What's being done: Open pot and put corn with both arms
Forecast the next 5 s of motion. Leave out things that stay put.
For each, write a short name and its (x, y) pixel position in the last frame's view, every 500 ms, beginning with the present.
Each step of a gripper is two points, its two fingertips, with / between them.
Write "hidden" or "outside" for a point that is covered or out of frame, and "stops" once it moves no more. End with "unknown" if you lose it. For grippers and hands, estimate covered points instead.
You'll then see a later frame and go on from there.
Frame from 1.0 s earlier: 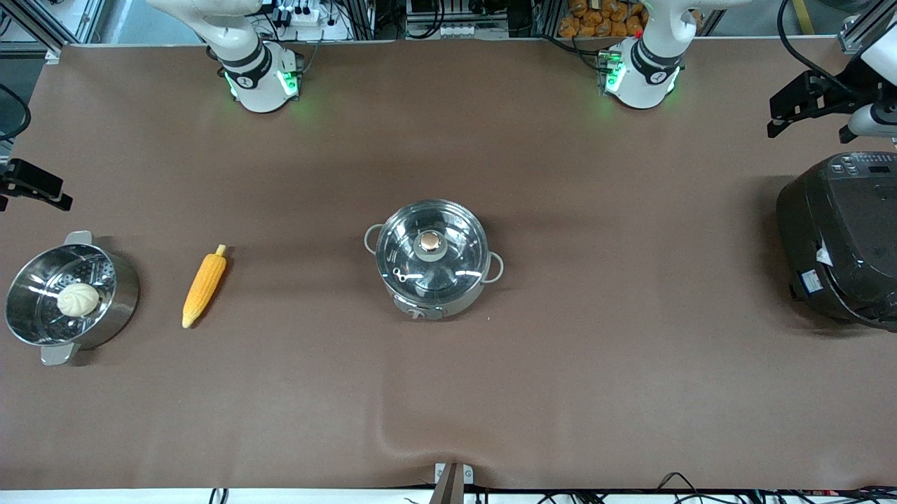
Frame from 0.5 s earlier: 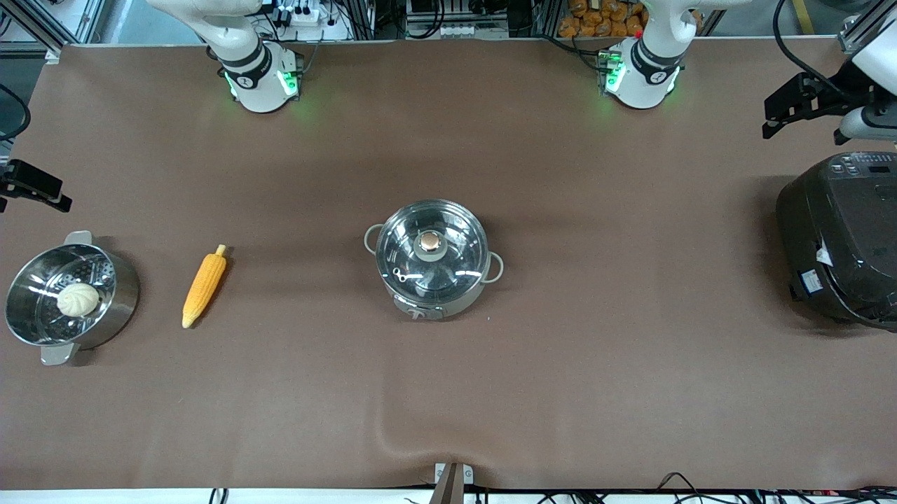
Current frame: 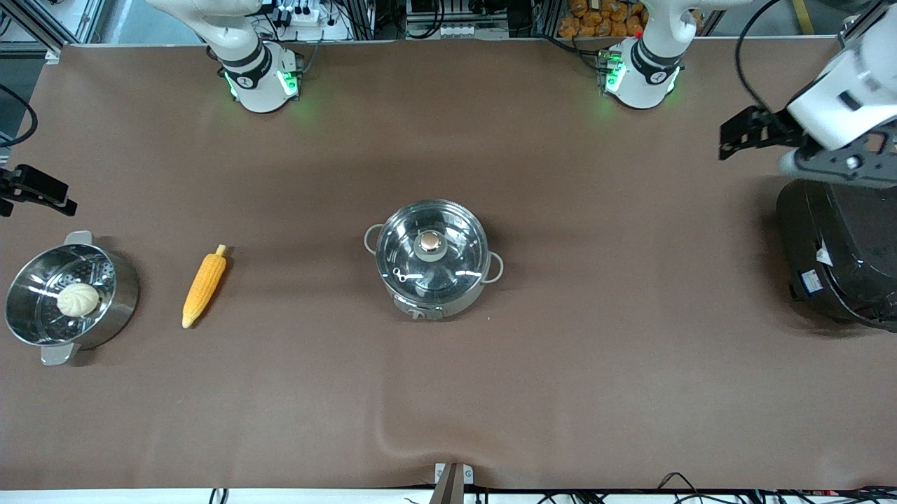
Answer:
yellow corn cob: (205, 286) (205, 286) (205, 286) (205, 286) (204, 287) (200, 288) (199, 297) (229, 295) (321, 273) (410, 260) (422, 264)
glass pot lid with knob: (432, 251) (432, 251) (432, 251) (432, 251) (432, 251) (432, 251) (432, 251) (440, 258) (563, 305) (646, 323) (635, 316)
robot's left gripper: (726, 155)/(787, 163) (609, 208)/(663, 212) (492, 240)/(540, 239) (430, 244)/(474, 244) (409, 242)/(452, 243) (408, 247)/(447, 245) (417, 249)/(439, 248) (423, 248)/(447, 245) (562, 310)/(584, 297) (658, 335)/(675, 317) (636, 323)/(651, 310)
robot's right gripper: (14, 211)/(73, 211) (63, 240)/(115, 240) (135, 241)/(174, 249) (173, 258)/(207, 268) (182, 268)/(212, 277) (188, 272)/(212, 279) (192, 286)/(205, 288) (218, 283)/(232, 282) (313, 258)/(328, 257) (422, 238)/(436, 239) (401, 247)/(430, 251)

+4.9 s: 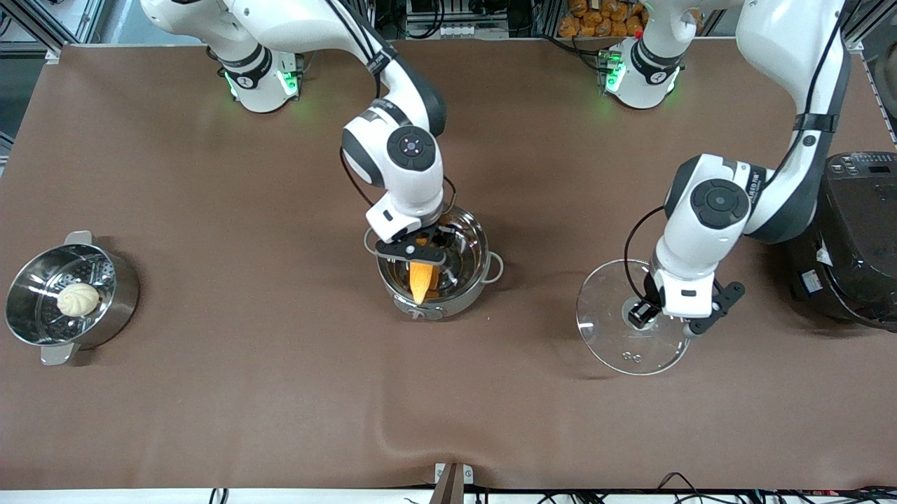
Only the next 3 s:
robot's left gripper: (639, 326)/(654, 311) (634, 318)/(650, 307) (633, 324)/(658, 307) (662, 322)/(699, 301) (699, 277)/(749, 260) (731, 201)/(791, 196) (743, 152)/(807, 158)
robot's right gripper: (407, 246)/(433, 249) (356, 256)/(399, 258) (223, 276)/(272, 279) (110, 234)/(166, 241) (39, 210)/(97, 215) (8, 203)/(65, 205) (8, 201)/(66, 203)

